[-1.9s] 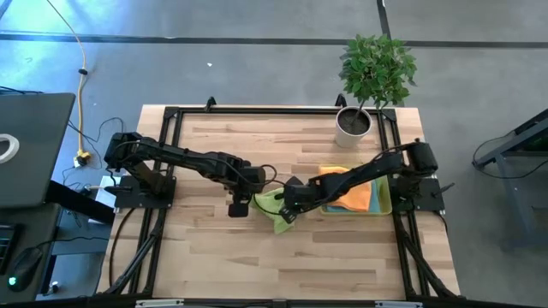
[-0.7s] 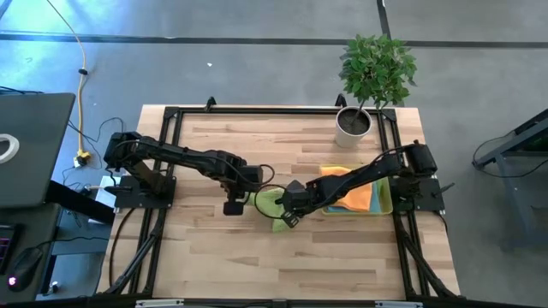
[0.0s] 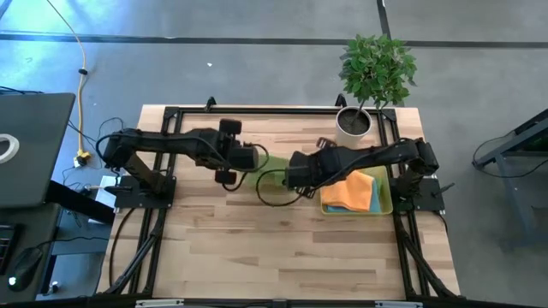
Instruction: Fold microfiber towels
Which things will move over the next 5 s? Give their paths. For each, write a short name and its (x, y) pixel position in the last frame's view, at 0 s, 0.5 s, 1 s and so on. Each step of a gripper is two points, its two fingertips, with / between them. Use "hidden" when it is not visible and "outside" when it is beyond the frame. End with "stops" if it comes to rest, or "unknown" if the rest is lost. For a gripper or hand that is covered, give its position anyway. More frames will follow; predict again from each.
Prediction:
green microfiber towel: (267, 174) (268, 173) (268, 156) (271, 141) (265, 194) stops
robot's left gripper: (235, 149)/(235, 149) (236, 164)/(236, 164) (232, 121)/(232, 121) (236, 161)/(236, 161) (230, 221)/(230, 221) (232, 213)/(232, 213) (228, 196)/(228, 196) (228, 187)/(228, 187) (228, 185)/(228, 187) (222, 192)/(223, 198) (231, 199)/(231, 204)
robot's right gripper: (309, 166)/(309, 166) (308, 162)/(308, 162) (311, 131)/(311, 131) (307, 158)/(307, 158) (303, 224)/(303, 224) (294, 206)/(294, 206) (289, 189)/(289, 189) (290, 180)/(290, 180) (290, 178)/(290, 175) (288, 190)/(289, 183) (293, 196)/(294, 190)

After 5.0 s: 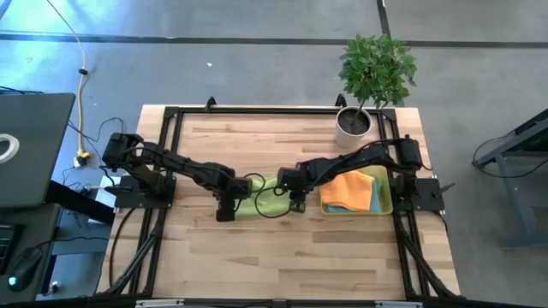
green microfiber towel: (261, 197) (260, 197) (259, 198) (261, 197) (266, 194) (271, 192) (279, 185) (284, 177) (278, 179) (275, 182) (274, 185)
robot's left gripper: (231, 199)/(231, 204) (222, 209)/(223, 214) (235, 207)/(236, 212) (244, 204)/(245, 210) (250, 203)/(251, 209) (252, 200)/(253, 206) (249, 193)/(249, 199) (241, 178)/(241, 184) (238, 168)/(238, 175) (238, 172)/(239, 179) (236, 180)/(237, 187)
robot's right gripper: (293, 196)/(294, 190) (295, 190)/(296, 184) (289, 175)/(292, 170) (289, 180)/(294, 176) (287, 186)/(292, 182) (292, 183)/(292, 183) (308, 160)/(308, 160) (305, 153)/(305, 153) (278, 172)/(278, 172) (264, 191)/(266, 189) (261, 190)/(266, 185)

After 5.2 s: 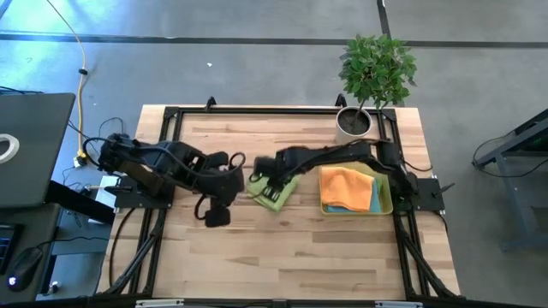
green microfiber towel: (274, 186) (272, 186) (272, 186) (272, 186) (277, 175) (275, 173) (275, 173) (275, 173) (275, 173) (276, 172) (295, 175)
robot's left gripper: (233, 191)/(234, 199) (229, 194)/(228, 202) (221, 171)/(220, 179) (217, 165)/(217, 173) (218, 161)/(217, 169) (218, 161)/(217, 168) (218, 160)/(218, 167) stops
robot's right gripper: (274, 184)/(278, 178) (273, 169)/(278, 165) (269, 181)/(267, 171) (275, 188)/(271, 180) (276, 179)/(283, 175) (264, 160)/(269, 153) (274, 159)/(277, 152) (275, 160)/(279, 154) (274, 165)/(277, 158) (279, 162)/(279, 162) (292, 161)/(293, 161)

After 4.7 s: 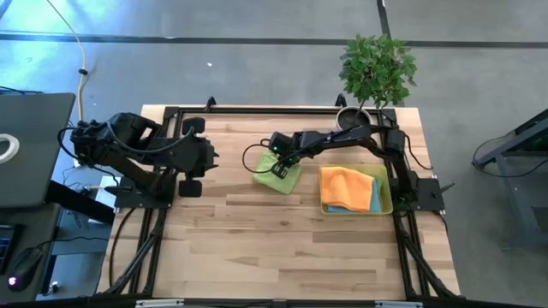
green microfiber towel: (277, 171) (307, 178) (336, 184) (343, 187) (352, 188) stops
robot's left gripper: (218, 157)/(218, 165) (218, 155)/(218, 162) (219, 150)/(219, 158) (219, 150)/(219, 157) (219, 149)/(219, 156) (219, 149)/(219, 156) (216, 147)/(217, 155) (203, 132)/(206, 139) (201, 126)/(204, 133) (201, 123)/(205, 130) (232, 141)/(234, 147)
robot's right gripper: (282, 162)/(282, 161) (303, 166)/(303, 166) (345, 174)/(345, 174) (353, 185)/(353, 185) (365, 189)/(366, 189) (366, 187)/(374, 182) (367, 170)/(375, 165) (358, 157)/(362, 152) (350, 164)/(352, 160) stops

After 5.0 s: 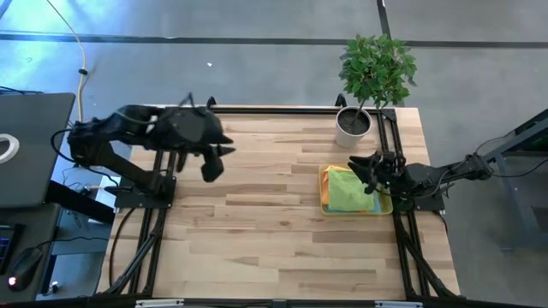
robot's left gripper: (232, 141)/(234, 147) (257, 156)/(258, 162) (249, 176)/(247, 181) (231, 178)/(230, 183) (229, 173)/(228, 178) (219, 162)/(219, 167) (212, 161)/(212, 166) (207, 157)/(206, 163) stops

